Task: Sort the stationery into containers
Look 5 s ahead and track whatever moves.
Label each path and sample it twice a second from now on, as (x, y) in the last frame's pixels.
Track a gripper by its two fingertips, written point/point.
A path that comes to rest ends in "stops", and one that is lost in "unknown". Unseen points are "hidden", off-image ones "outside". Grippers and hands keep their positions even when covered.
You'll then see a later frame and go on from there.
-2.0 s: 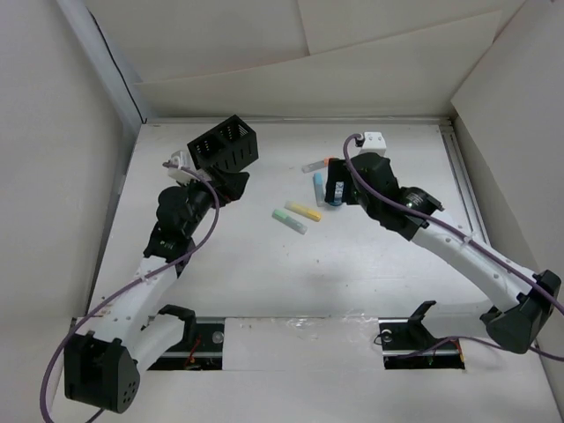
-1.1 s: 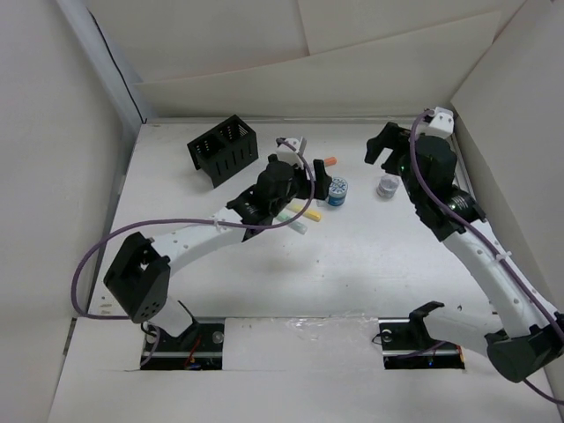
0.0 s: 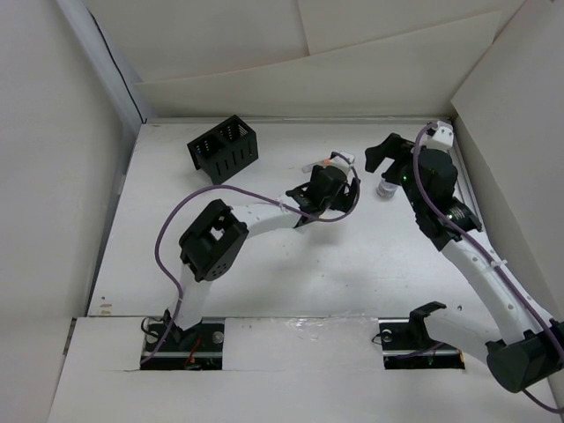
blue jar with patterned lid: hidden hidden (335, 195) (333, 197) hidden (233, 128) (240, 122) hidden hidden hidden hidden
robot's left gripper: (326, 190)/(350, 199) (327, 185)/(350, 194) (329, 183)/(346, 190) (321, 179)/(340, 185) (278, 132)/(298, 130) (213, 111)/(231, 102) (220, 117)/(239, 110) (220, 125)/(238, 118) (222, 127)/(240, 121) (219, 127)/(241, 120) (288, 130)/(306, 130)
robot's right gripper: (370, 149)/(398, 158) (371, 150)/(399, 158) (368, 151)/(396, 159) (370, 152)/(397, 160) (370, 152)/(398, 160) (364, 154)/(390, 161) (362, 155)/(389, 162) (362, 155)/(388, 162) (361, 155)/(388, 162) (361, 155)/(388, 162) (382, 152)/(390, 154)

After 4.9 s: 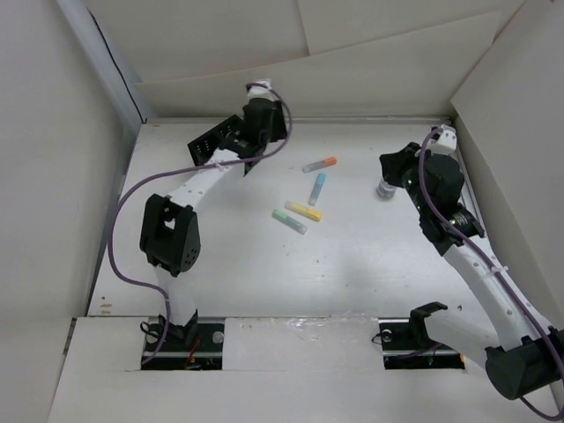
robot's left gripper: (269, 127)/(284, 125) (369, 177)/(392, 190) (375, 182)/(399, 195) (375, 186)/(399, 198) (380, 179)/(399, 187) (376, 183)/(391, 189) (354, 192)/(370, 199) (350, 192)/(370, 200) (351, 192)/(372, 200) (351, 194)/(367, 201) (326, 151)/(344, 153)
robot's right gripper: (383, 155)/(384, 155) (385, 130)/(413, 140) (389, 127)/(418, 138) (383, 130)/(411, 138) (378, 132)/(407, 138) (383, 132)/(412, 138) (382, 138)/(411, 143) (380, 142)/(408, 147) (379, 143)/(408, 148) (379, 144)/(407, 149) (384, 150)/(412, 156)

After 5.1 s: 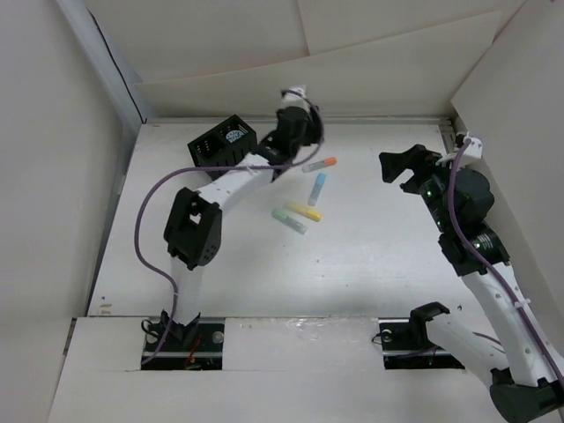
robot's left gripper: (301, 128)/(319, 127) (225, 108)/(241, 101) (226, 123)/(242, 117) (223, 127)/(240, 121) (224, 128)/(244, 122) (217, 124)/(233, 116) (245, 165)/(254, 161) (275, 213)/(287, 209) (277, 218)/(288, 213) (275, 216)/(287, 212) (276, 210)/(283, 207)
robot's right gripper: (382, 153)/(409, 159) (365, 169)/(378, 172) (361, 167)/(379, 171) (359, 167)/(380, 171) (358, 166)/(381, 171) (337, 180)/(337, 180) (305, 200)/(310, 199) (317, 212)/(328, 211) (322, 210)/(333, 208) stops

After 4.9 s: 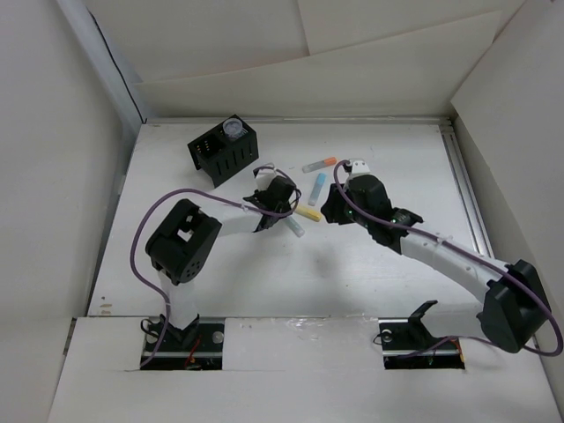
green highlighter: (290, 222) (287, 223) (285, 222) (280, 206) (232, 144) hidden hidden hidden hidden hidden hidden
robot's left gripper: (276, 210)/(284, 207) (276, 211)/(286, 210) (278, 212)/(285, 211) (274, 196)/(281, 194) (220, 133)/(226, 129) (185, 123)/(190, 118) (180, 120)/(186, 116) (187, 120)/(193, 117) (187, 125)/(193, 122) (190, 137)/(202, 132) (213, 111)/(219, 107)
robot's right gripper: (322, 208)/(333, 207) (322, 206)/(338, 204) (324, 205)/(340, 203) (330, 203)/(347, 201) (330, 205)/(347, 204) (330, 206)/(346, 204) (329, 207)/(345, 205) (329, 206)/(345, 204) (329, 206)/(345, 204) (328, 206)/(344, 204) (333, 209)/(333, 209)

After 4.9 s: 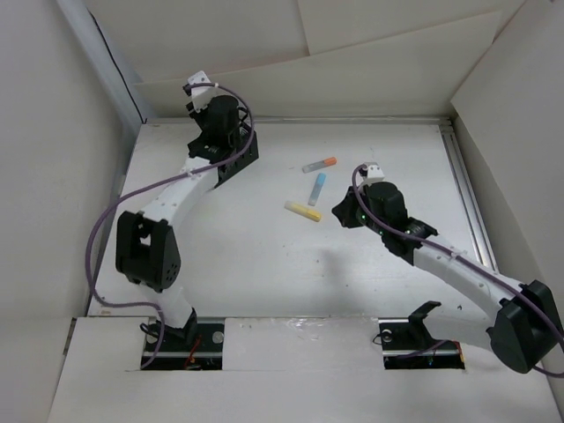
yellow highlighter: (303, 211) (303, 211) (303, 211) (303, 211) (299, 213) (297, 215) (296, 215) (295, 216) (294, 208) (287, 190) (234, 153)
robot's left gripper: (203, 112)/(210, 108) (275, 183)/(281, 181) (286, 207)/(292, 205) (284, 213)/(296, 209) (282, 212)/(295, 208) (286, 200)/(296, 197) (285, 200)/(293, 199) (284, 200)/(292, 199) (285, 200)/(291, 199) (269, 160)/(275, 158) (213, 137)/(219, 133)
robot's right gripper: (333, 209)/(333, 209) (325, 218)/(337, 217) (325, 216)/(325, 216) (321, 211)/(321, 211) (308, 222)/(308, 222) (318, 193)/(322, 193) (329, 196)/(339, 196) (334, 194)/(345, 194) stops

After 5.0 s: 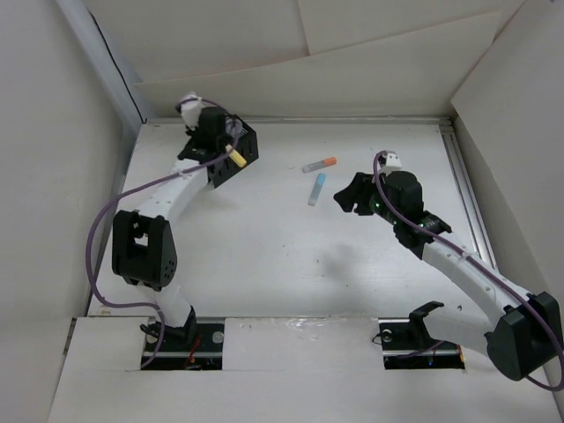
yellow highlighter: (231, 152) (199, 136) (201, 137) hidden hidden hidden hidden (211, 151) stops
robot's left gripper: (213, 137)/(219, 133) (175, 122)/(181, 117) (172, 122)/(178, 118) (178, 119)/(184, 116) (183, 119)/(189, 116) (184, 122)/(190, 119) (186, 123)/(196, 119) (287, 124)/(294, 124) (313, 178)/(327, 181) (314, 178)/(328, 181) (318, 176)/(327, 178)
robot's right gripper: (334, 195)/(349, 195) (333, 196)/(348, 195) (333, 197)/(348, 197) (332, 196)/(347, 196) (331, 196)/(346, 196) (331, 195)/(346, 195) (333, 195)/(344, 195) (349, 191)/(354, 191) (348, 189)/(364, 191) stops

